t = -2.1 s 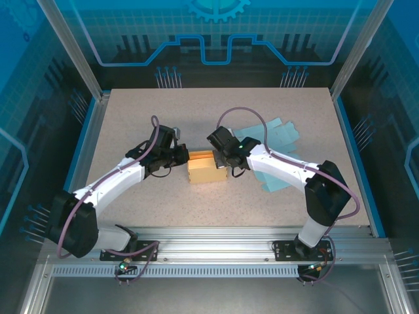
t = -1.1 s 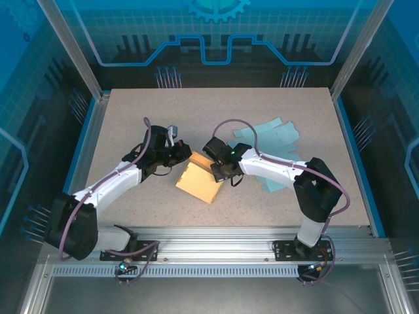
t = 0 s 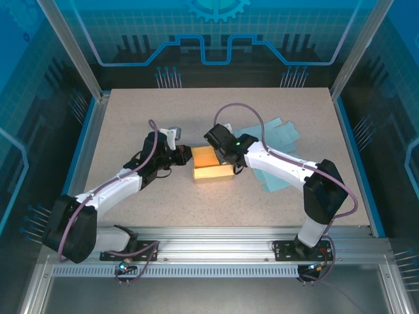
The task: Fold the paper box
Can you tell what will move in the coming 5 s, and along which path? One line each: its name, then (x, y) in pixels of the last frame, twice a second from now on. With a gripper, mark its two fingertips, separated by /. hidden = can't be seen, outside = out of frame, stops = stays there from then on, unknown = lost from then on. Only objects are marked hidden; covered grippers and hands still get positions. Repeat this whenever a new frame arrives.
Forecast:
orange paper box: (212, 164) (211, 171) (210, 171) (209, 171) stops
robot's left gripper: (192, 151)/(192, 150) (187, 158)/(193, 158) (179, 166)/(197, 178) (186, 176)/(204, 189) (186, 169)/(206, 180) (188, 168)/(208, 177) (187, 169)/(208, 176) (185, 168)/(206, 175) (173, 159)/(191, 162) (177, 166)/(189, 169) (179, 162)/(189, 165)
robot's right gripper: (230, 149)/(230, 149) (228, 154)/(228, 154) (227, 153)/(227, 153) (226, 154)/(227, 154) (225, 157)/(225, 157) (224, 160)/(224, 160) (225, 160)/(225, 160) stops

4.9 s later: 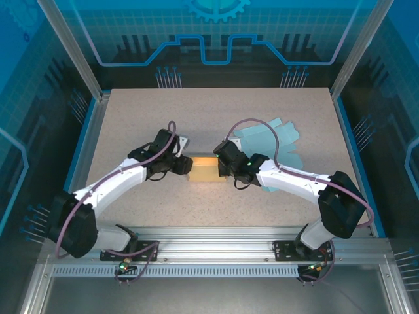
orange paper box: (207, 169) (208, 169) (208, 168) (207, 167) (207, 166) (208, 165) (208, 164) (208, 164) (209, 164) (211, 163) (213, 163)
robot's left gripper: (179, 161)/(189, 165) (182, 158)/(189, 160) (184, 159)/(186, 160) (186, 158)/(186, 158) (185, 164)/(185, 164) (186, 157)/(186, 158) (179, 158)/(184, 158) (179, 158)/(184, 158) (181, 161)/(186, 161) (186, 157)/(190, 157) (188, 160)/(191, 160)
robot's right gripper: (227, 162)/(228, 162) (228, 162)/(228, 162) (227, 163)/(228, 162) (229, 163)/(229, 163) (225, 162)/(234, 161) (222, 158)/(238, 156) (220, 158)/(244, 154) (224, 156)/(249, 154) (225, 156)/(250, 154) (225, 156)/(250, 154) (218, 156)/(240, 156)

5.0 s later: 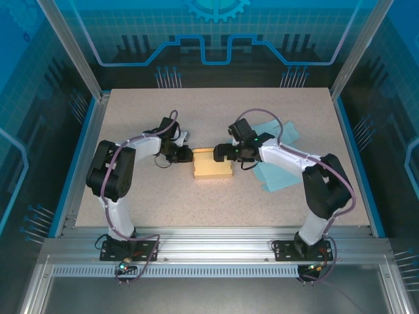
orange paper box: (213, 163) (215, 159) (216, 154) (217, 153) (218, 154) (219, 154) stops
robot's left gripper: (188, 160)/(191, 160) (192, 157)/(193, 157) (192, 151)/(192, 151) (197, 142)/(197, 142) (199, 144)/(199, 144) (199, 145)/(199, 145) (199, 147)/(199, 147) (201, 150)/(202, 150) (203, 155)/(203, 155) stops
robot's right gripper: (218, 156)/(239, 156) (214, 156)/(235, 156) (214, 155)/(234, 154) (224, 143)/(244, 142) (231, 161)/(252, 159) (231, 162)/(250, 159) (234, 156)/(254, 155) (233, 155)/(253, 153) (232, 155)/(253, 153) (231, 156)/(252, 153) (237, 150)/(249, 147)

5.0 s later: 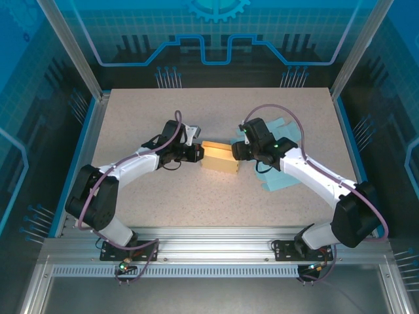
robot's left gripper: (203, 154)/(204, 154) (204, 154)/(204, 154) (204, 153)/(204, 153) (203, 152)/(203, 152) (204, 153)/(204, 153) (201, 152)/(208, 153) (191, 152)/(202, 153) (195, 150)/(201, 151) (193, 151)/(199, 152) (197, 153)/(197, 153) (198, 153)/(199, 153)
robot's right gripper: (237, 150)/(249, 147) (237, 154)/(243, 153) (239, 152)/(240, 152) stops

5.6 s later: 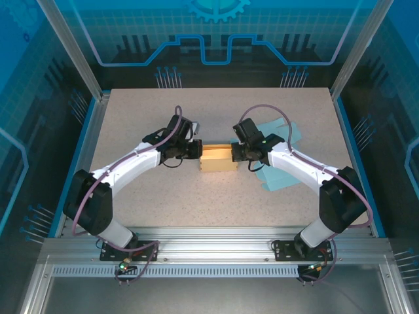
robot's left gripper: (200, 152)/(201, 152) (200, 152)/(200, 152) (200, 152)/(200, 152) (199, 152)/(199, 152) (200, 161)/(200, 161) (191, 150)/(195, 151) (188, 156)/(195, 159) (193, 152)/(193, 152) (197, 151)/(198, 152) (192, 155)/(200, 160) (198, 157)/(199, 158)

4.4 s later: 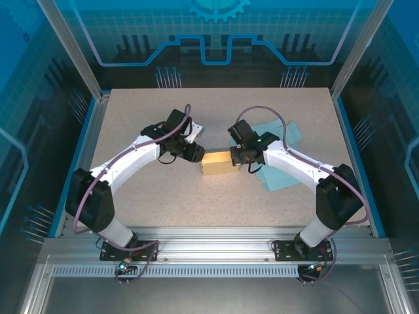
robot's left gripper: (193, 152)/(201, 156) (196, 157)/(200, 160) (199, 155)/(199, 155) (198, 157)/(198, 157) (198, 157)/(198, 157) (198, 156)/(199, 157) (199, 156)/(199, 156) (200, 154)/(200, 155) (200, 159)/(200, 159) stops
robot's right gripper: (240, 156)/(240, 156) (240, 156)/(240, 156) (238, 156)/(240, 156) (234, 154)/(242, 153) (231, 153)/(239, 151) (232, 151)/(239, 150) (232, 151)/(239, 150) (232, 151)/(239, 149) (233, 150)/(239, 149) (233, 152)/(241, 150) (238, 151)/(238, 151)

